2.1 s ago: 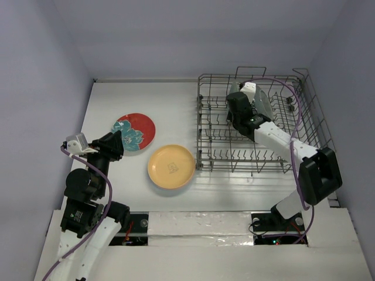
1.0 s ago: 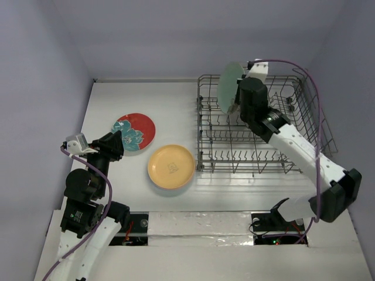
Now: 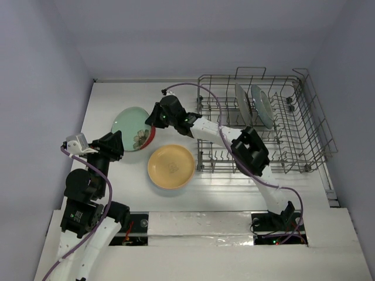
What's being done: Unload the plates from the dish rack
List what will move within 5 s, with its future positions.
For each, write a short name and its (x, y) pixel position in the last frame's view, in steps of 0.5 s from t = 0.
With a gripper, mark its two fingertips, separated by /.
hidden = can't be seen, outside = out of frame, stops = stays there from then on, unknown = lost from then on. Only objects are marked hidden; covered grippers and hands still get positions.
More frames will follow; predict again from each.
gray plate with reindeer: (243, 105) (243, 105) (243, 105) (243, 105) hidden (243, 105) (243, 105) hidden (149, 114) (140, 124) (136, 128)
right gripper: (145, 122)/(149, 125) (141, 124)/(150, 128) (144, 126)/(155, 129) (169, 118)/(175, 119) (207, 109)/(228, 101) (227, 103)/(248, 93) (237, 101)/(245, 98) (240, 91)/(246, 89) (184, 104)/(188, 106) (152, 119)/(155, 122) (145, 124)/(151, 127)

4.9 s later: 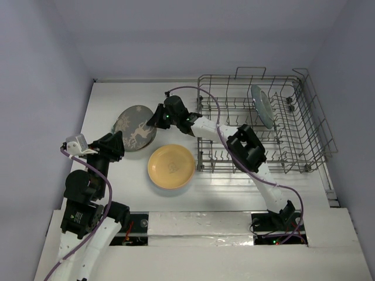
white plate with blue floral rim: (262, 107) (262, 107) (262, 107) hidden hidden hidden (263, 69) (214, 81) (160, 101) (141, 120) (134, 128)
right gripper: (146, 124)/(150, 126) (141, 127)/(154, 130) (149, 126)/(161, 125) (219, 103)/(252, 93) (243, 100)/(268, 90) (250, 99)/(262, 94) (258, 88)/(264, 87) (220, 90)/(223, 92) (170, 106)/(174, 110) (151, 123)/(155, 126) (139, 130)/(152, 133)

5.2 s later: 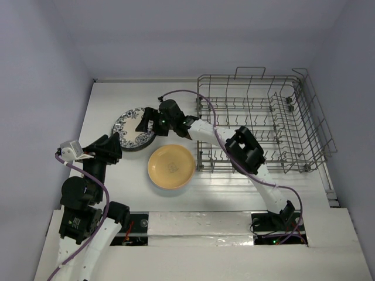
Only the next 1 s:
right gripper: (136, 131)/(154, 134) (148, 130)/(161, 129) (207, 107)/(209, 123)

